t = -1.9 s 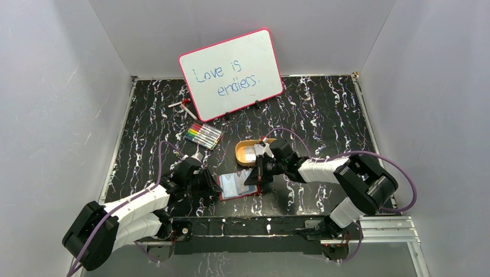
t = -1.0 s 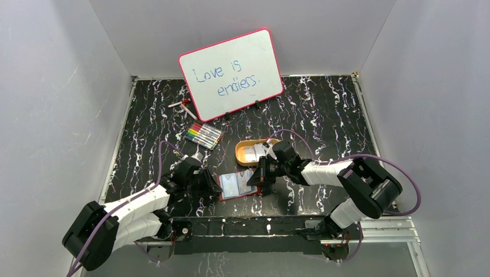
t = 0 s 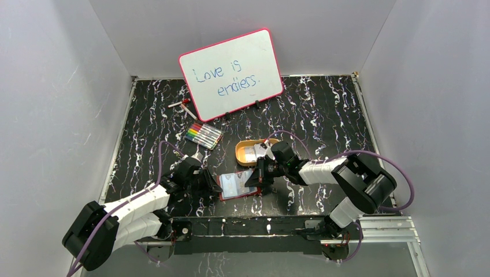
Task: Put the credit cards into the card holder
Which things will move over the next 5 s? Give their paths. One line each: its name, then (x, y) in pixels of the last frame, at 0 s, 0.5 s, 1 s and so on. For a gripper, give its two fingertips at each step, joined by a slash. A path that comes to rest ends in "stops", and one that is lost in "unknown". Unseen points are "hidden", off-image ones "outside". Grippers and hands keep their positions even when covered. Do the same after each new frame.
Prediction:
silver credit card: (243, 183) (242, 183) (241, 182) (239, 182) (239, 184) (236, 185) (232, 186) stops
robot's right gripper: (245, 184)/(245, 184) (245, 185)/(245, 185) (245, 183)/(245, 183) (242, 183)/(242, 183) (243, 186)/(243, 186) (240, 188)/(240, 188) (234, 189)/(234, 189) (234, 187)/(238, 188) (233, 188)/(237, 188) (253, 166)/(262, 166) (261, 180)/(269, 181)

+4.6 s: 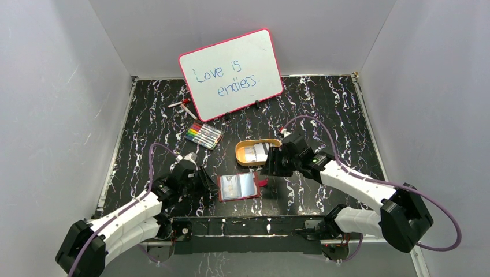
red card holder: (239, 187) (239, 187) (239, 187) (238, 185) (239, 184) (239, 184) (241, 182) (248, 173) (248, 159) (237, 145) (230, 135)
silver credit card: (230, 187) (230, 187) (230, 187) (230, 186) (230, 186) (230, 186) (234, 185) (242, 181) hidden hidden hidden
robot's left gripper: (213, 190)/(218, 188) (210, 190)/(217, 187) (209, 191)/(215, 187) (208, 189)/(214, 185) (208, 189)/(215, 186) (208, 190)/(215, 186) (208, 190)/(215, 186) (210, 183)/(219, 176) (212, 174)/(220, 168) (210, 156)/(216, 155) (222, 145)/(221, 147)
robot's right gripper: (261, 173)/(270, 174) (261, 182)/(268, 182) (263, 184)/(263, 184) (257, 174)/(258, 174) (258, 183)/(268, 182) (261, 179)/(270, 179) (263, 178)/(263, 178) (256, 159)/(256, 159) (252, 150)/(252, 150) (244, 126)/(244, 126) (236, 113)/(236, 113)

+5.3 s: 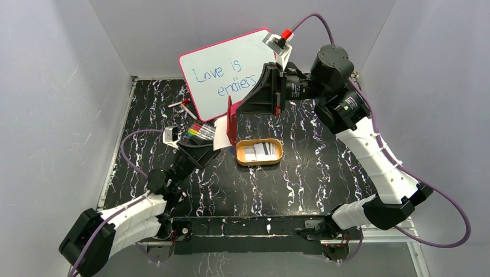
red card holder: (228, 127) (228, 138) (222, 191) (234, 202) (244, 206) (247, 207) (248, 207) (251, 207) (256, 202) (262, 198) (264, 199)
robot's left gripper: (228, 139)/(222, 144) (223, 148)/(214, 153) (195, 146)/(201, 147) (198, 161)/(212, 157) (216, 199)/(232, 195) (216, 219)/(236, 215) (226, 218)/(240, 214) (228, 214)/(241, 211) (233, 207)/(246, 205) (243, 199)/(255, 201) (258, 196)/(269, 204)
robot's right gripper: (235, 109)/(235, 109) (239, 122)/(239, 122) (229, 177)/(229, 177) (254, 197)/(254, 197) (272, 207)/(272, 207) (274, 210)/(274, 210) stops

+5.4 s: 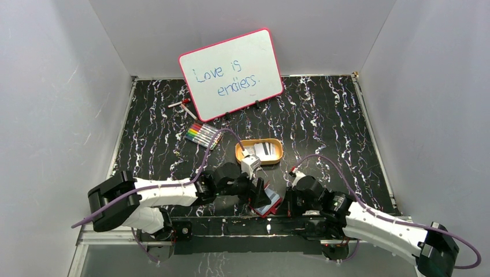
red card holder: (265, 200) (265, 199) (264, 198) (261, 197) (252, 197) (248, 198) (246, 199) (243, 200) (242, 202) (242, 206) (242, 208)
robot's left gripper: (259, 192)/(271, 202) (264, 199)/(273, 209) (265, 202)/(273, 210) (264, 202)/(272, 210) (250, 190)/(261, 198) (240, 193)/(249, 196) (224, 202)/(241, 200) (231, 208)/(245, 203) (233, 208)/(246, 204) (232, 216)/(242, 212) (236, 218)/(242, 216)
robot's right gripper: (277, 213)/(277, 213) (276, 201)/(276, 201) (276, 200)/(276, 200) (271, 198)/(271, 198) (260, 192)/(260, 192) (254, 191)/(254, 191) (252, 192)/(252, 192) (250, 198)/(250, 198) (249, 198)/(249, 198) (249, 207)/(249, 207) (255, 205)/(257, 204)

